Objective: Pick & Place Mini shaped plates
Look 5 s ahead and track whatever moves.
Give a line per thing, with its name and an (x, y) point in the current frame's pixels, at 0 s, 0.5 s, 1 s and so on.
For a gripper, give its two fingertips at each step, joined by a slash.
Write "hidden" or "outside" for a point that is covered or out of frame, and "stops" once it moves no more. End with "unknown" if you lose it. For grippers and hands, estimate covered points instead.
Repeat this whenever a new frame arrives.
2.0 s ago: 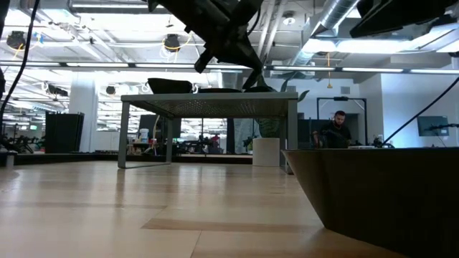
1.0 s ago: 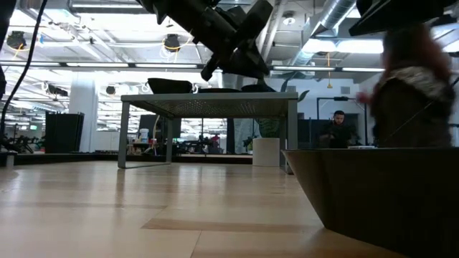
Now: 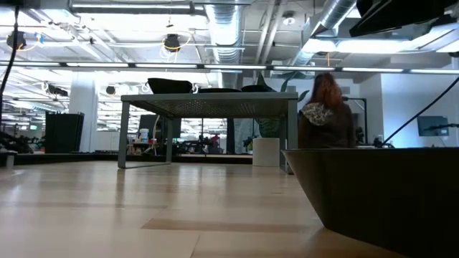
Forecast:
robot's left gripper: outside outside outside outside outside outside (257, 48)/(257, 48) (259, 65)/(259, 65) (254, 81)/(255, 81) (257, 78)/(259, 78) (251, 64)/(253, 64)
robot's right gripper: (359, 30)/(351, 32) (359, 30)/(351, 32) (352, 35)/(345, 36) (342, 41)/(337, 42) (342, 41)/(337, 42) (342, 41)/(337, 42) (382, 64)/(374, 68) (384, 65)/(377, 69) (384, 78)/(376, 81) stops

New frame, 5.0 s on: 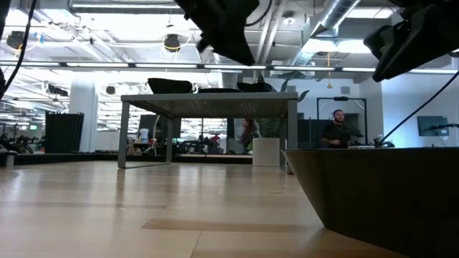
dark olive angular plate: (398, 197) (398, 197) (398, 197) (398, 197) (398, 197) (398, 197) (398, 197) (372, 95) (196, 11) (176, 49) (176, 74)
robot's left gripper: (251, 64)/(253, 64) (234, 83)/(234, 83) (239, 85)/(239, 85) (249, 71)/(249, 71) outside (320, 119)/(338, 100) (326, 176)/(347, 166) (317, 84)/(318, 83) (180, 1)/(180, 1) (170, 40)/(170, 40) (172, 66)/(172, 66)
robot's right gripper: (383, 77)/(375, 79) (377, 66)/(369, 69) (377, 66)/(369, 69) (377, 67)/(368, 69) (364, 39)/(356, 44) (360, 29)/(352, 35) (361, 29)/(352, 35) (361, 31)/(353, 37) (363, 35)/(354, 40) stops

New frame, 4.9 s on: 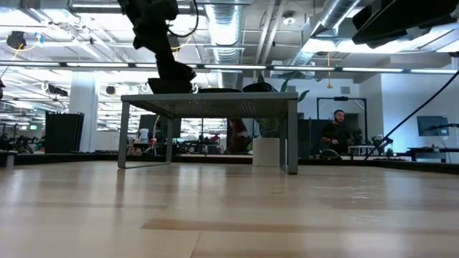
dark olive angular plate: (176, 72) (175, 78) (177, 84) stops
robot's left gripper: (171, 62)/(171, 62) (171, 68)/(172, 68) (175, 65)/(177, 63) outside (132, 8)/(132, 5) (112, 4)/(111, 1) (113, 19)/(112, 17) (113, 45)/(112, 43) stops
robot's right gripper: (362, 35)/(354, 40) (363, 35)/(354, 40) (362, 35)/(354, 40) outside outside outside/(406, 1) (394, 30)/(384, 36) (373, 49)/(367, 54) stops

